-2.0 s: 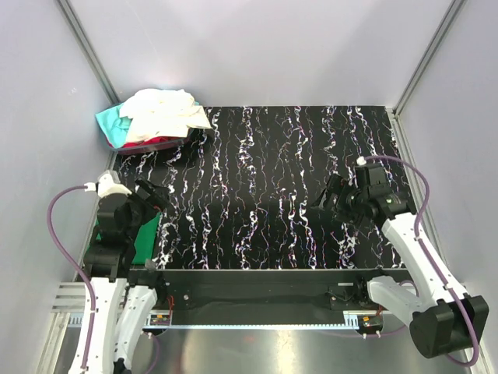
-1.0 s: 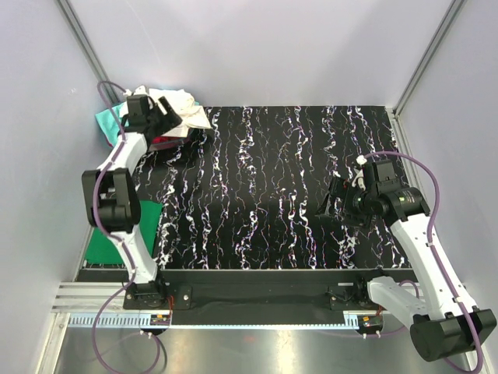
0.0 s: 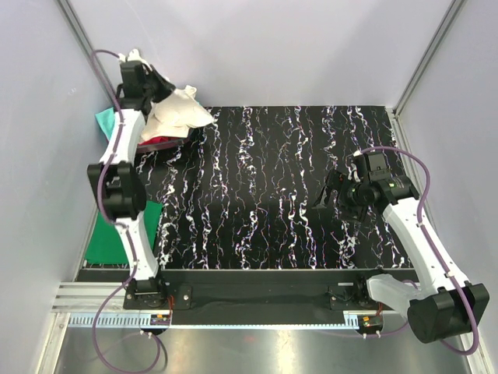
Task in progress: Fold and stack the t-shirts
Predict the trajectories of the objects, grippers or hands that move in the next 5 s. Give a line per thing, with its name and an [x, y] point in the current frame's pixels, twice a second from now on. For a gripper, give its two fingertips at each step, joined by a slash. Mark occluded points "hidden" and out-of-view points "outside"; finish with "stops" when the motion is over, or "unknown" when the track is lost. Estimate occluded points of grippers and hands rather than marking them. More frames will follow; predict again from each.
white t-shirt with red Coca-Cola print: [174, 112] [212, 137] [238, 183] [247, 204] [247, 204] [247, 204] [247, 204] [247, 204] [247, 204] [250, 201] [283, 152]
robot's left gripper: [173, 86]/[173, 86] [170, 66]/[175, 65] [190, 209]/[210, 202] [225, 224]/[242, 221] [245, 215]/[259, 213] [245, 219]/[253, 218] [247, 222]/[252, 222] [244, 225]/[248, 225] [241, 221]/[241, 221] [223, 210]/[223, 210] [220, 154]/[220, 154]
robot's right gripper: [314, 207]/[338, 217] [313, 203]/[337, 213] [301, 209]/[321, 218] [268, 222]/[278, 224] [269, 227]/[272, 228] [269, 225]/[272, 226] [261, 228]/[269, 229] [255, 228]/[266, 228] [261, 228]/[264, 228] [277, 205]/[277, 205] [359, 87]/[359, 87]

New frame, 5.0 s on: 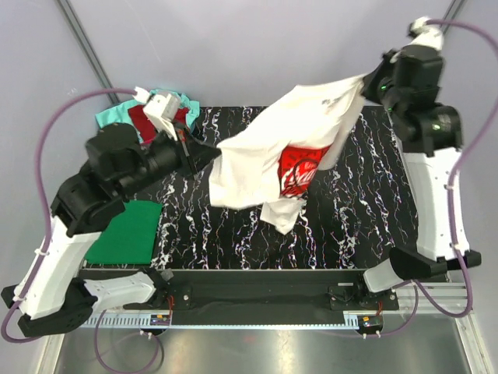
white t-shirt with red Coca-Cola print: [286, 149] [361, 135] [341, 150] [281, 201] [280, 202] [280, 198] [278, 178] stops
robot's left gripper: [221, 149]/[221, 149] [258, 156]/[258, 156] [235, 185]/[235, 185] [190, 232]/[214, 226] [222, 195]/[243, 195] [233, 194]/[251, 193] [224, 178]/[241, 173] [218, 179]/[236, 173] [212, 181]/[229, 178] [217, 181]/[234, 178] [219, 181]/[235, 178]
robot's right gripper: [367, 79]/[367, 79] [468, 16]/[468, 16] [371, 4]/[371, 4] [251, 149]/[266, 151] [320, 177]/[340, 188] [332, 200]/[351, 211] [327, 173]/[345, 181] [334, 166]/[354, 175] [352, 191]/[363, 201] [352, 194]/[357, 200] [372, 206]/[372, 206]

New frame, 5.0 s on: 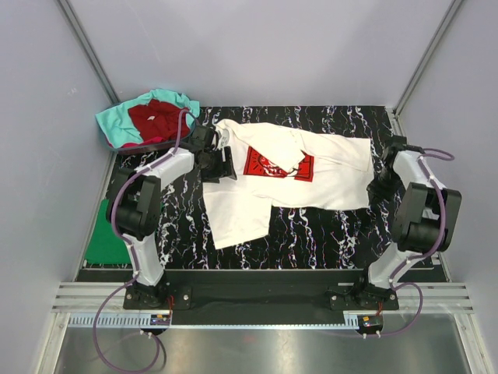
white t-shirt with red Coca-Cola print: [279, 175] [285, 180] [287, 186] [285, 198] [284, 210] [282, 218] stops
robot's left gripper: [219, 181]/[235, 178] [218, 184]/[235, 181] [220, 191]/[236, 188] [217, 194]/[234, 191] [207, 211]/[224, 208] [194, 229]/[214, 223] [270, 170]/[285, 171] [305, 195]/[314, 198] [295, 197]/[301, 199] [294, 199]/[300, 201] [294, 201]/[301, 204]
robot's right gripper: [372, 206]/[372, 206] [385, 218]/[385, 218] [385, 234]/[387, 235] [343, 180]/[361, 190] [309, 200]/[327, 207] [315, 215]/[338, 226] [344, 189]/[355, 199] [352, 194]/[364, 204] [352, 200]/[364, 210] [352, 202]/[363, 212] [351, 204]/[362, 214]

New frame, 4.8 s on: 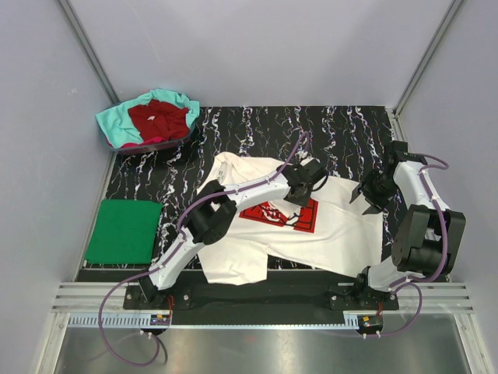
robot's left gripper: [294, 201]/[301, 203] [294, 202]/[300, 204] [297, 197]/[297, 197] [259, 141]/[259, 141] [256, 150]/[256, 150] [255, 150]/[255, 150] [257, 151]/[257, 151] [259, 127]/[259, 127] [258, 130]/[258, 130] stops
robot's right gripper: [352, 203]/[363, 213] [350, 203]/[362, 214] [350, 204]/[362, 214] [366, 208]/[374, 219] [372, 217]/[374, 223] [369, 221]/[372, 228] [371, 220]/[373, 224] [379, 212]/[379, 212] [375, 214]/[377, 219] [375, 216]/[378, 221] [378, 213]/[379, 216]

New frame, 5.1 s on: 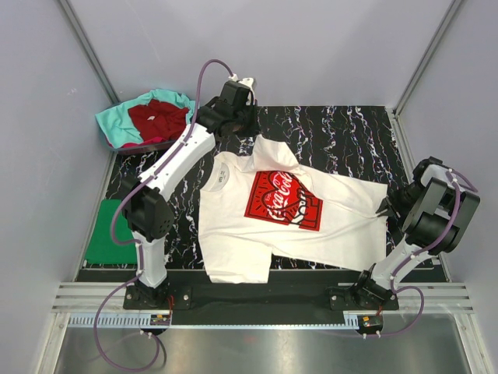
white t-shirt with red Coca-Cola print: [285, 212] [285, 210] [287, 200] [290, 195] [293, 188] [293, 187] [293, 188] [293, 192] [293, 200] [293, 203] [293, 204]
robot's left gripper: [259, 131]/[259, 131] [258, 114]/[258, 114] [251, 81]/[251, 81] [250, 85]/[250, 85] [241, 81]/[241, 81] [231, 78]/[231, 78] [236, 83]/[236, 83] [233, 109]/[233, 109] [232, 137]/[232, 137] [227, 166]/[227, 166] [223, 180]/[223, 180]
robot's right gripper: [378, 214]/[379, 216] [384, 199]/[384, 199] [388, 163]/[388, 163] [386, 146]/[386, 146] [382, 128]/[382, 128] [381, 129]/[381, 129] [380, 139]/[380, 139] [385, 137]/[385, 137] [383, 158]/[383, 158] [391, 164]/[391, 164] [387, 178]/[387, 178]

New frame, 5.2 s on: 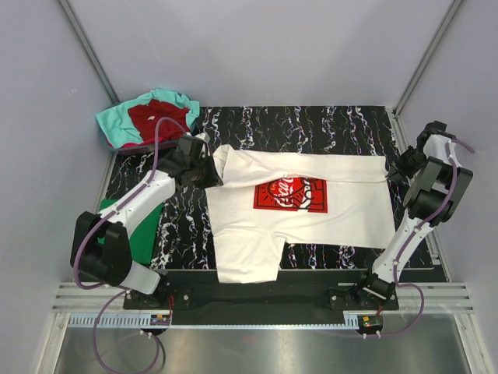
robot's left gripper: [222, 183]/[222, 183] [220, 186]/[220, 186] [221, 192]/[221, 192] [221, 196]/[221, 196] [211, 177]/[229, 175] [222, 139]/[235, 135] [222, 141]/[232, 134] [223, 150]/[229, 144] [222, 152]/[224, 151] [221, 146]/[225, 144] [207, 148]/[221, 144]
robot's right gripper: [388, 178]/[388, 178] [389, 181]/[389, 181] [388, 182]/[388, 182] [388, 182]/[388, 182] [383, 173]/[393, 184] [385, 152]/[398, 164] [384, 152]/[399, 165] [385, 149]/[399, 162] [381, 156]/[395, 169] [379, 154]/[390, 164] [381, 151]/[396, 162]

